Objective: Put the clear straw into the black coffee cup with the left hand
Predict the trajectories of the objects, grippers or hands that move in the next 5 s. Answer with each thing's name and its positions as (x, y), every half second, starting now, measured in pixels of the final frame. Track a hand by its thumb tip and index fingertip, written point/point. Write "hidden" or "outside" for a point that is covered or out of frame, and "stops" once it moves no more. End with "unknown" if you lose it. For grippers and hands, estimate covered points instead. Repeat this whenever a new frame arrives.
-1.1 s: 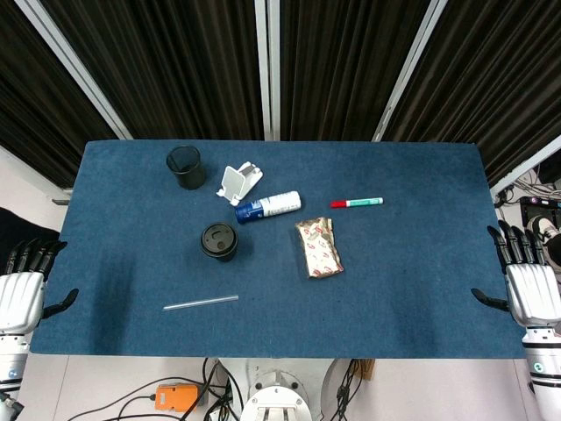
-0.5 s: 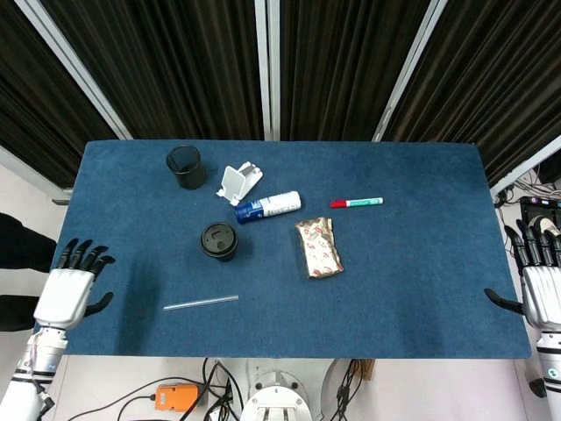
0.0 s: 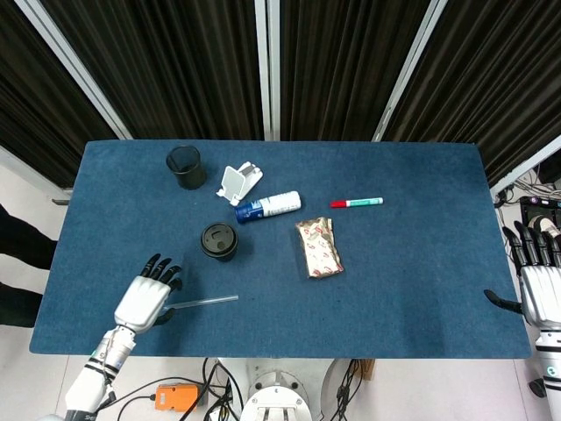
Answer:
clear straw: (201, 303) (201, 303) (201, 303) (199, 301) (187, 291) (180, 256) (200, 219) (214, 216) (215, 220) (217, 225) (217, 245)
left robot hand: (174, 310)/(181, 282) (202, 310)/(212, 282) (207, 308)/(216, 283) (205, 306)/(214, 284) (196, 294)/(200, 277) (188, 258)/(186, 245) (202, 219)/(199, 210) (215, 215)/(211, 206) (216, 220)/(212, 212) (218, 227)/(215, 218) (220, 233)/(223, 210)
right robot hand: (485, 291)/(503, 228) (486, 290)/(503, 227) (486, 291)/(504, 228) (485, 291)/(503, 228) (482, 292)/(499, 228) (474, 296)/(486, 232) (466, 301)/(472, 238) stops

